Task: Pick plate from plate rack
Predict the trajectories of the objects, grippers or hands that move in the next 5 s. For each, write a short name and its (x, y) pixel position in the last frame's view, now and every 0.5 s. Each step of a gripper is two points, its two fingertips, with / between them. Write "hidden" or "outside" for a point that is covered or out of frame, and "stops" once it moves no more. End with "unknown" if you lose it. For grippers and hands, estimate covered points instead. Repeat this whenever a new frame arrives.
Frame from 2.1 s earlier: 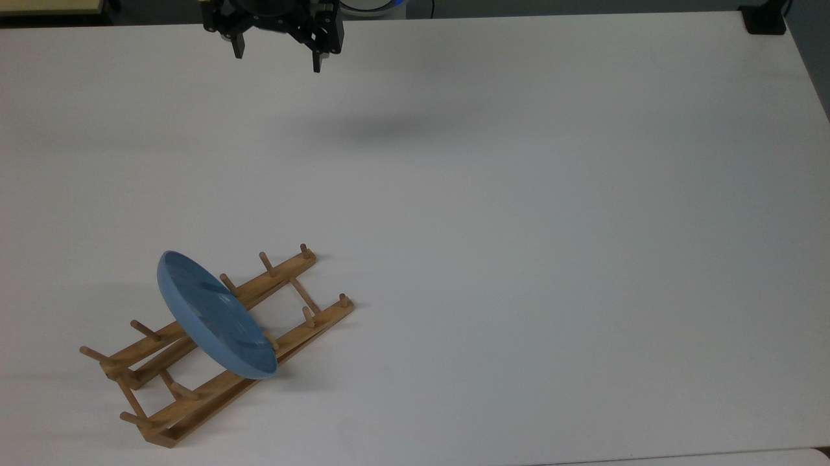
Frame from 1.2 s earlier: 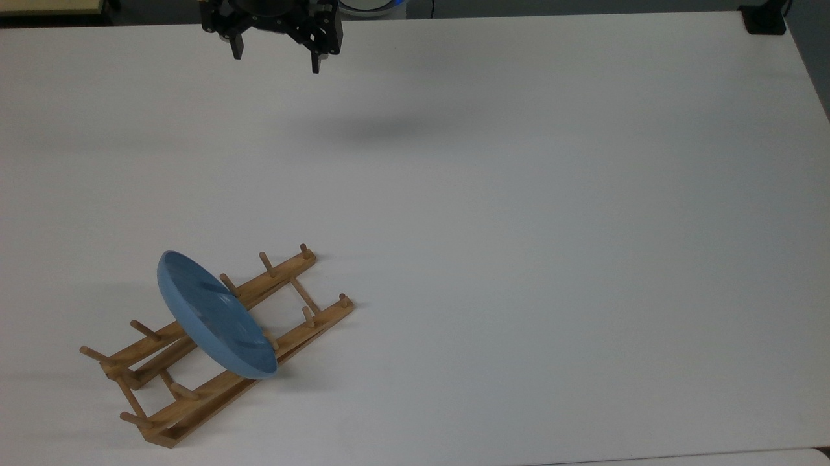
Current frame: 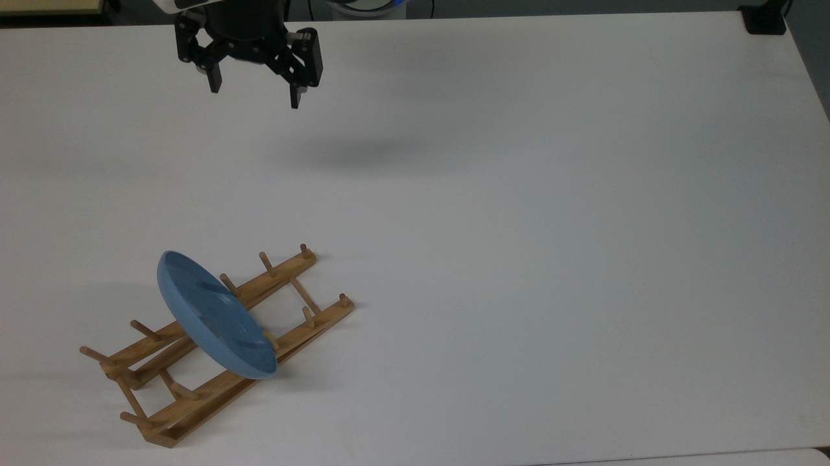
gripper: (220, 89)/(292, 104) (217, 114)/(289, 128) (215, 132)/(288, 146) (208, 149)/(281, 163) (204, 154)/(277, 169) (193, 150)/(263, 173) (166, 205)/(217, 222) (131, 237)/(174, 253) (133, 249)/(169, 261) (145, 255)/(157, 259) (150, 257)/(153, 258)

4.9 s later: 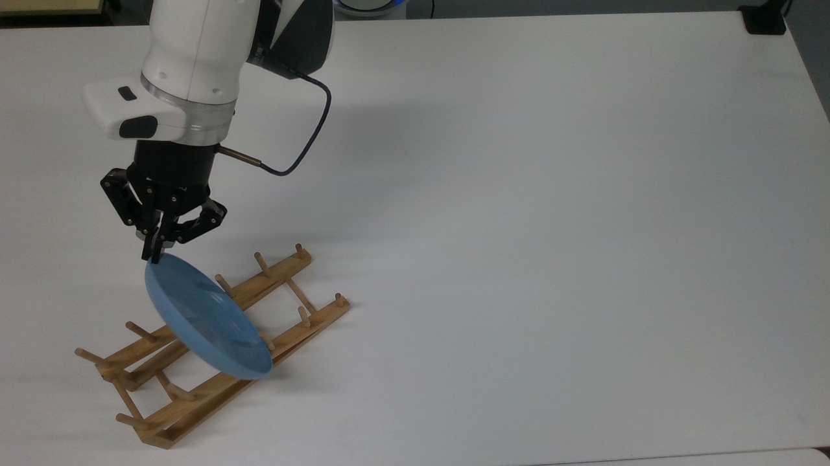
blue plate: (209, 316) (206, 318) (192, 295) (201, 273) (281, 250) (332, 192) (352, 141) (357, 139) stops
gripper: (150, 257)/(154, 258) (146, 257)/(149, 258) (116, 232)/(120, 234) (120, 211)/(123, 212) (211, 206)/(214, 207) (264, 167)/(267, 167) (292, 140)/(294, 139) (302, 152)/(305, 151) (280, 162)/(313, 147) (248, 143)/(309, 130) (251, 93)/(321, 94)

